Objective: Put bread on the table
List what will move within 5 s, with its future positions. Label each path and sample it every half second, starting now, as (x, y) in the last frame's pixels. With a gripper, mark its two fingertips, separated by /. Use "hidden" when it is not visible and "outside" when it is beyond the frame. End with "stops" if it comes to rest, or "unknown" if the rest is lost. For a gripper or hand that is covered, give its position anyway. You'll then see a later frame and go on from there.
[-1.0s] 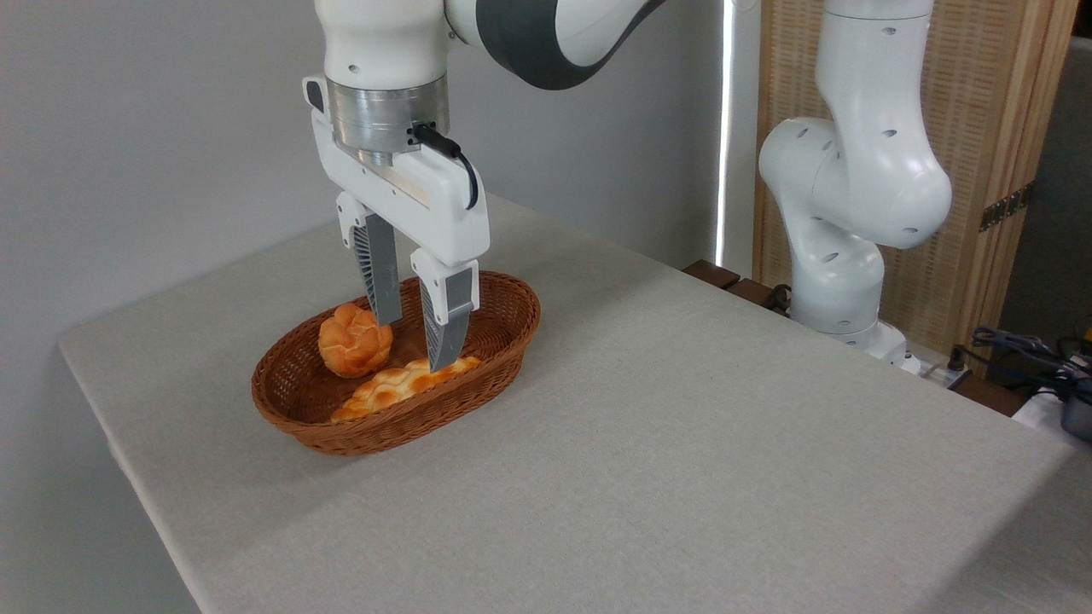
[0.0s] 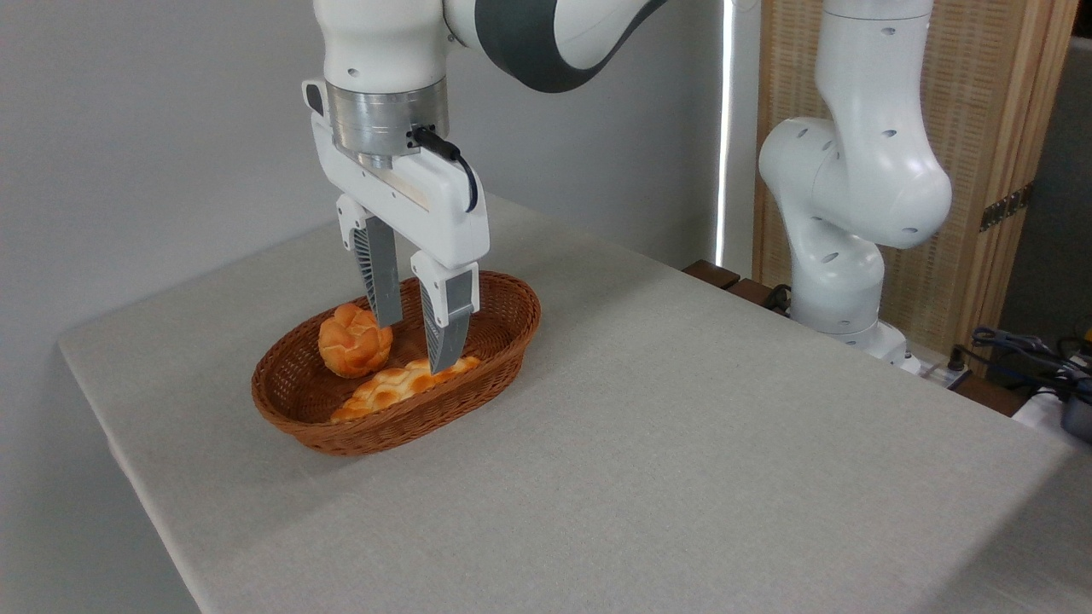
robot gripper: (387, 324)/(439, 372) (389, 325)/(440, 373) (399, 326)/(450, 372) (398, 322)/(446, 368) (387, 314)/(432, 360) (349, 298)/(392, 346) (334, 311)/(377, 355) (332, 322)/(374, 364) (331, 331)/(372, 372) (331, 333)/(370, 369) (333, 333)/(363, 362)

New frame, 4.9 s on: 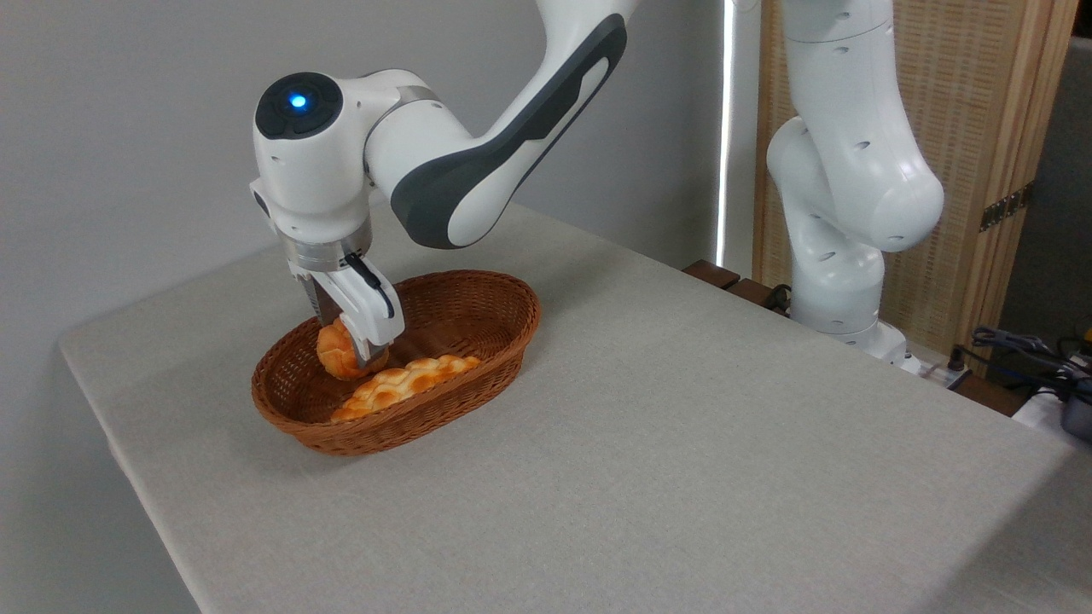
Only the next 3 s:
round orange bread roll: (353, 346) (345, 344) (359, 352) (407, 397) (450, 452) (466, 463) (481, 474)
robot gripper: (334, 334)/(365, 363) (329, 330)/(352, 355) (344, 336)/(364, 359) (390, 375)/(416, 403) (424, 425)/(451, 456) (400, 403)/(439, 444) (377, 380)/(427, 432)

